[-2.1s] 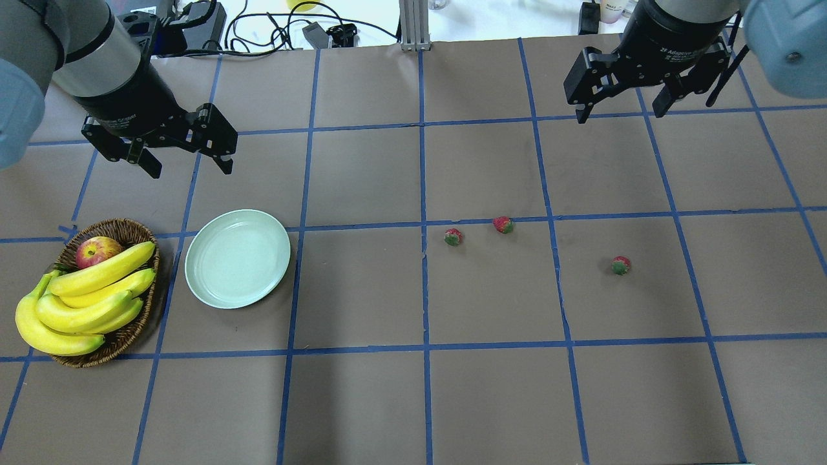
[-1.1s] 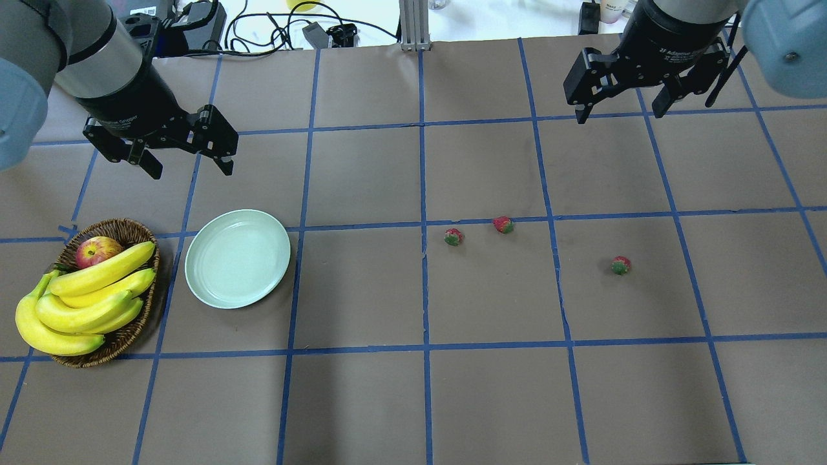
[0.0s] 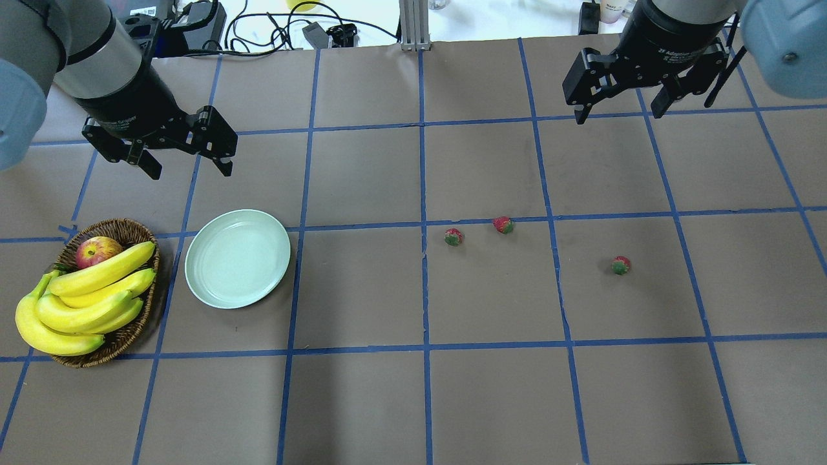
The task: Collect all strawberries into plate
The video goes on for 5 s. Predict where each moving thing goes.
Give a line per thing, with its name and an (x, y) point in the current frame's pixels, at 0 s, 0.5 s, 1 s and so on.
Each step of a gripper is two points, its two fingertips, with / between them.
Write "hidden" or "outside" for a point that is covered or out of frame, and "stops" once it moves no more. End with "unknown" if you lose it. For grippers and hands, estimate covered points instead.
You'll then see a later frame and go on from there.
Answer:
robot's right gripper: (580, 117)/(651, 113) (580, 118)/(651, 113) (581, 117)/(652, 112) (576, 117)/(647, 112) (521, 149)/(585, 149) (463, 201)/(516, 206) (440, 212)/(488, 217) (439, 218)/(484, 222) (439, 226)/(484, 230) (437, 238)/(478, 241) (444, 240)/(469, 241)

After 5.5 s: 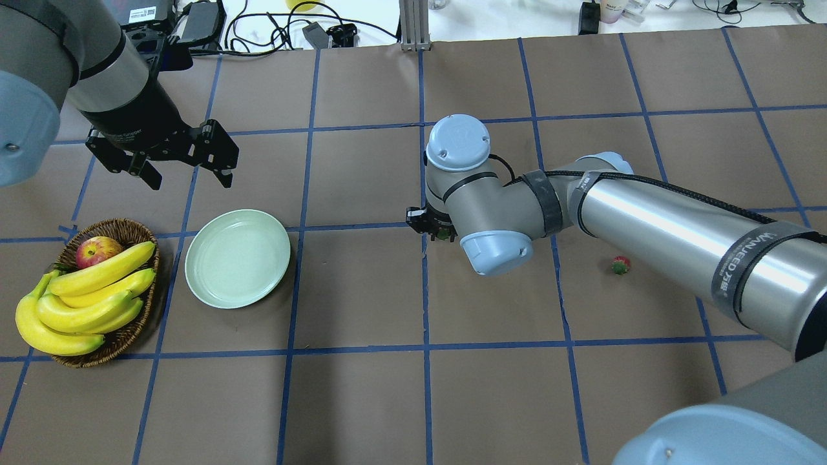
red strawberry: (442, 234) (380, 252) (355, 268) (335, 282) stops
red strawberry: hidden hidden hidden hidden hidden (503, 225) (503, 225) (503, 225) (503, 225) (490, 226) (460, 231)
robot's right gripper: (434, 235)/(450, 236) (371, 252)/(387, 252) (341, 272)/(357, 274) (333, 271)/(372, 275) (392, 229)/(439, 231) (462, 209)/(509, 203) (486, 220)/(531, 213) (483, 233)/(524, 228) (486, 235)/(518, 231) (494, 231)/(509, 229) (445, 240)/(461, 240)

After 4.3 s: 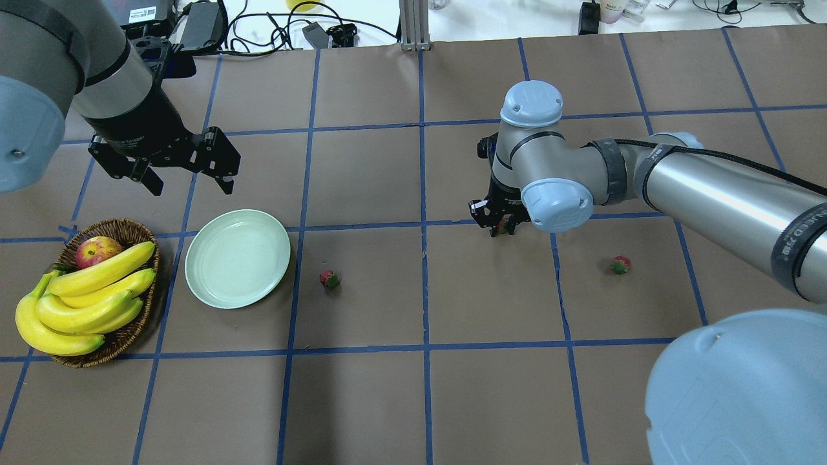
red strawberry: (503, 225) (473, 228) (434, 248) (388, 276) stops
robot's left gripper: (165, 192)/(229, 188) (160, 197)/(224, 195) (156, 199)/(220, 197) (156, 199)/(220, 197) (155, 199)/(220, 197) (155, 199)/(220, 198) (155, 200)/(220, 198) (156, 200)/(220, 198) (156, 200)/(220, 198) (158, 204)/(222, 202) (160, 207)/(223, 205)
robot's right gripper: (491, 232)/(513, 230) (481, 230)/(497, 229) (398, 266)/(414, 266) (375, 286)/(393, 286) (379, 266)/(425, 263) (468, 227)/(518, 222) (563, 226)/(616, 222) (595, 244)/(645, 245) (596, 257)/(642, 258) (599, 269)/(638, 270) (610, 269)/(632, 270)

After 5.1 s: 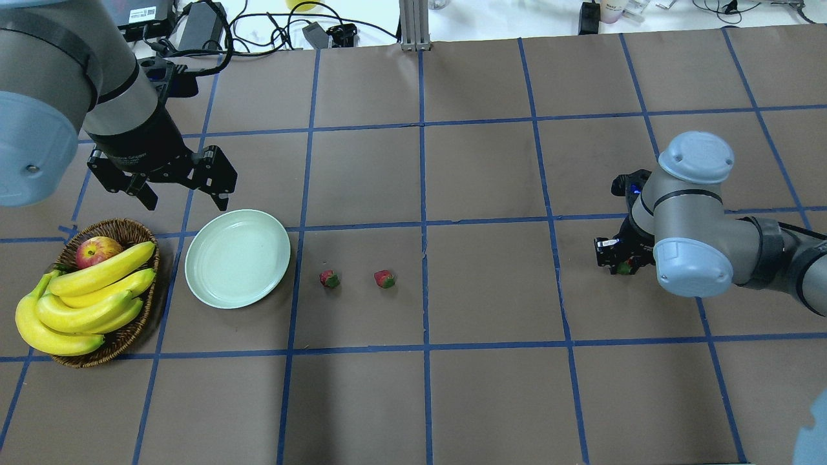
red strawberry: (623, 265) (574, 247) (510, 246) (444, 246) (386, 247) stops
robot's left gripper: (160, 207)/(224, 205) (159, 207)/(223, 205) (159, 206)/(223, 205) (159, 206)/(223, 204) (160, 209)/(224, 206) (165, 211)/(228, 207) (178, 209)/(238, 204) (220, 202)/(273, 191) (266, 189)/(313, 179) (319, 194)/(364, 191) (342, 220)/(384, 217)
robot's right gripper: (612, 269)/(630, 269) (572, 253)/(589, 252) (436, 245)/(452, 246) (376, 251)/(392, 253) (372, 245)/(395, 249) (387, 224)/(434, 228) (450, 199)/(505, 200) (486, 144)/(553, 145) (518, 136)/(592, 135) (554, 129)/(628, 128) (553, 128)/(626, 127)

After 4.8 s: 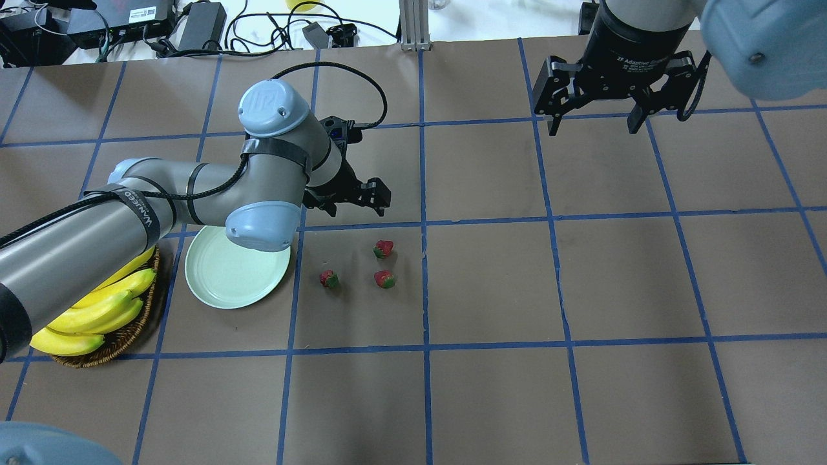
red strawberry: (384, 249) (384, 249) (384, 249) (383, 249) (373, 232) (336, 196) (262, 196) (222, 229) (220, 240) (226, 241) (227, 244)
robot's left gripper: (336, 213)/(380, 210) (348, 233)/(389, 230) (359, 246)/(398, 244) (365, 250)/(395, 248) (374, 243)/(388, 242) (330, 193)/(346, 191) (245, 190)/(259, 192) (217, 239)/(230, 241) (210, 243)/(229, 245) (199, 221)/(242, 220) (255, 220)/(300, 200)
robot's right gripper: (553, 129)/(627, 128) (546, 121)/(617, 120) (542, 115)/(614, 113) (545, 105)/(617, 103) stops

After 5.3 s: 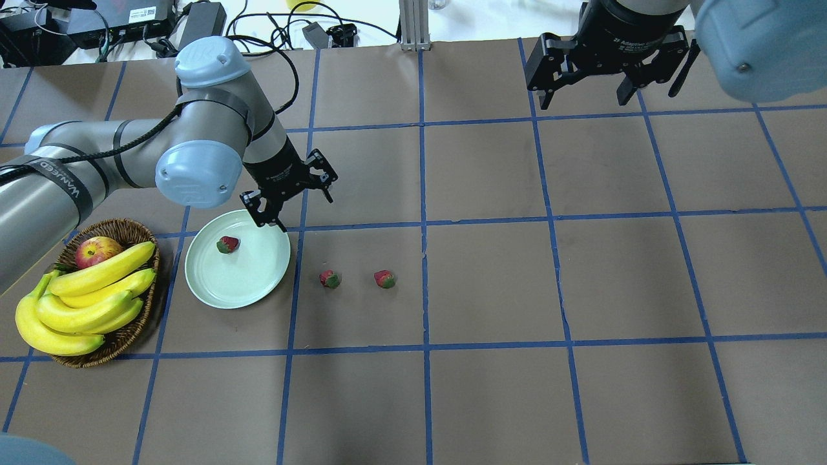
red strawberry: (329, 279) (329, 279) (329, 279) (329, 279) (332, 274) (327, 247) (284, 227) (246, 242) (233, 249) (220, 266) (205, 267)
robot's left gripper: (287, 229)/(327, 202) (311, 261)/(345, 228) (316, 278)/(349, 246) (317, 291)/(350, 260) (328, 286)/(345, 270) (326, 260)/(337, 249) (278, 233)/(293, 225) (243, 252)/(259, 247) (229, 259)/(245, 254) (215, 259)/(254, 246) (235, 244)/(281, 225)

